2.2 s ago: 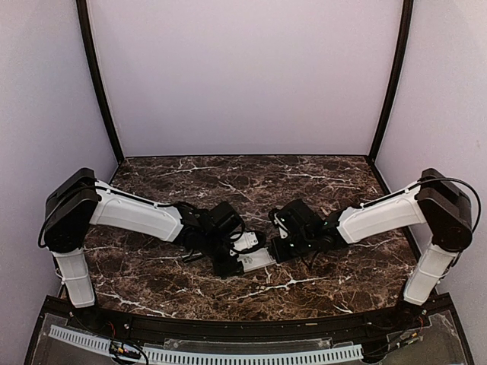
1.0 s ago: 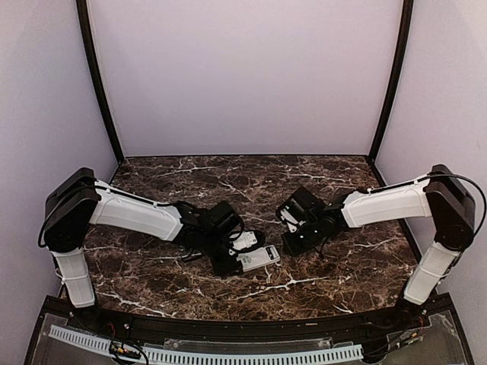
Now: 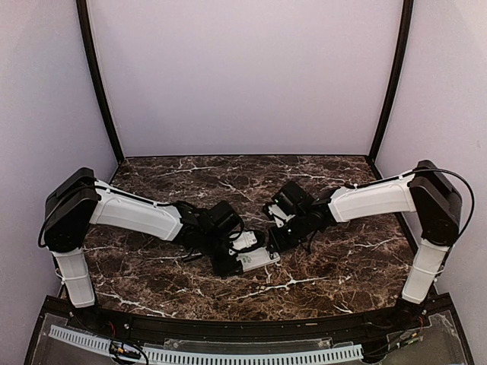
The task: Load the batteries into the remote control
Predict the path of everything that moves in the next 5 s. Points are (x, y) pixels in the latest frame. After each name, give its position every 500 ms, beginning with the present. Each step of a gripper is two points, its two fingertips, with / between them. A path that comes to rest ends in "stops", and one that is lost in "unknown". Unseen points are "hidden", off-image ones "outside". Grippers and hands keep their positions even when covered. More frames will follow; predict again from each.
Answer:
robot's left gripper: (232, 257)/(238, 273) (232, 257)/(238, 273) (232, 257)/(238, 273) (232, 258)/(237, 273) (231, 258)/(237, 273) (229, 256)/(236, 274) (221, 257)/(229, 279) (218, 247)/(228, 269) (215, 242)/(227, 263) stops

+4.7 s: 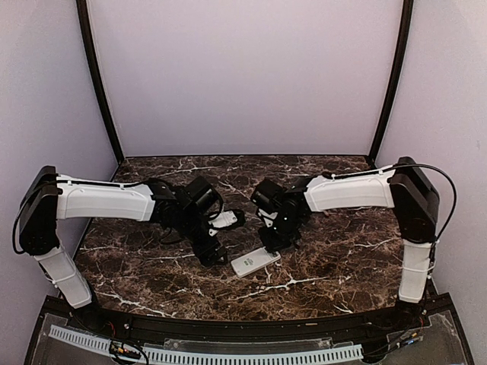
robot's left gripper: (215, 241)/(226, 263) (217, 235)/(228, 256) (222, 248)/(236, 272) (226, 255)/(238, 280) (231, 256)/(242, 278) (234, 255)/(245, 275) (237, 258)/(244, 272) (236, 257)/(244, 272) stops
robot's right gripper: (271, 249)/(273, 249) (269, 238)/(270, 237) (267, 244)/(268, 243) (266, 245)/(267, 244) (270, 250)/(271, 249) (270, 250)/(270, 249) (270, 249)/(271, 248) stops

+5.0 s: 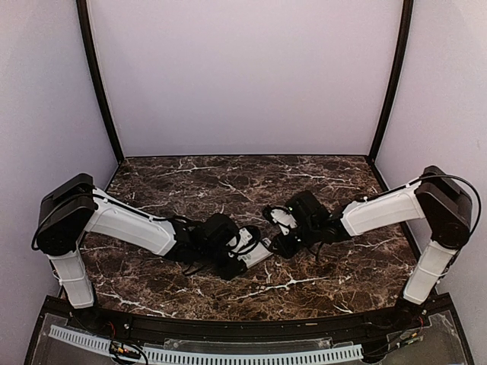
robot's right gripper: (270, 248)/(274, 245) (262, 227)/(268, 222) (255, 232)/(259, 228) (253, 233)/(257, 229) (253, 234)/(255, 231) (254, 236)/(256, 233) (255, 238)/(257, 236) (255, 237)/(256, 236) (259, 236)/(259, 235) stops

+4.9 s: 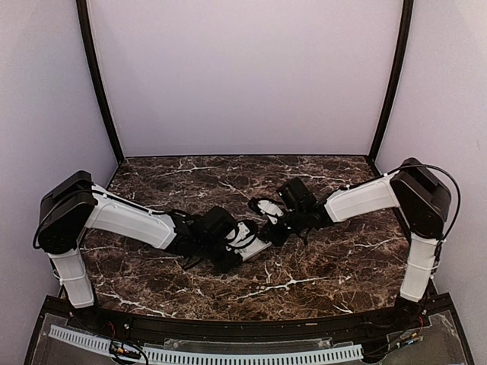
robot's left gripper: (228, 248)/(239, 261) (227, 245)/(234, 260) (225, 245)/(232, 259) (225, 244)/(231, 258) (224, 243)/(231, 258) (223, 244)/(230, 259) (219, 245)/(226, 259) stops
robot's right gripper: (261, 236)/(262, 235) (263, 237)/(264, 236) (263, 237)/(264, 236) (263, 236)/(265, 235) (261, 237)/(265, 235) (261, 236)/(265, 234) (263, 229)/(272, 223) (248, 222)/(253, 219) (248, 230)/(251, 227) stops

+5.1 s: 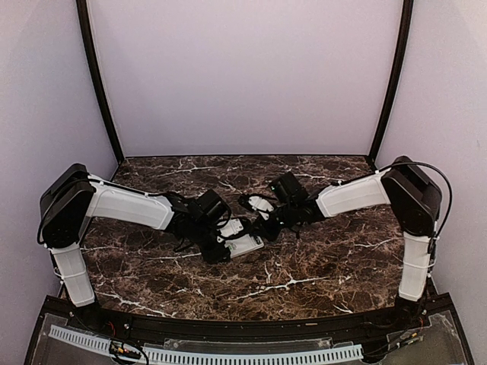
small battery: hidden hidden hidden hidden (324, 211) (324, 211) (324, 212) (318, 211) (296, 190) (285, 194) (276, 226)
robot's left gripper: (218, 245)/(225, 260) (218, 245)/(225, 260) (217, 245)/(224, 259) (216, 244)/(223, 258) (215, 246)/(221, 260) (214, 248)/(220, 262) (213, 248)/(219, 263) (208, 249)/(216, 268) (203, 247)/(212, 268) (206, 247)/(215, 267) (212, 250)/(218, 264)
robot's right gripper: (251, 233)/(252, 231) (251, 234)/(252, 232) (254, 231)/(255, 230) (255, 230)/(257, 228) (275, 206)/(283, 204) (320, 209)/(330, 208) (320, 214)/(327, 213) (323, 216)/(323, 215) (299, 194)/(300, 193) (284, 193)/(284, 192) (276, 229)/(277, 228)

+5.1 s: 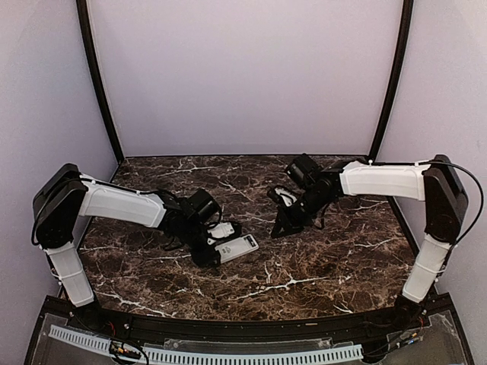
white remote control: (235, 249) (248, 266) stops
small battery: (251, 242) (265, 260) (265, 260) hidden hidden (267, 262) hidden hidden hidden hidden hidden
small battery: (273, 235) (271, 249) (269, 265) (266, 265) (266, 264) (270, 262) hidden hidden hidden hidden hidden
robot's left gripper: (213, 251)/(219, 266) (226, 265)/(230, 281) stops
robot's right gripper: (273, 236)/(274, 236) (270, 250)/(271, 250) (270, 268)/(271, 268) (266, 267)/(267, 267) (262, 264)/(271, 263) (264, 244)/(267, 238) (273, 273)/(270, 266) (268, 272)/(266, 266) stops

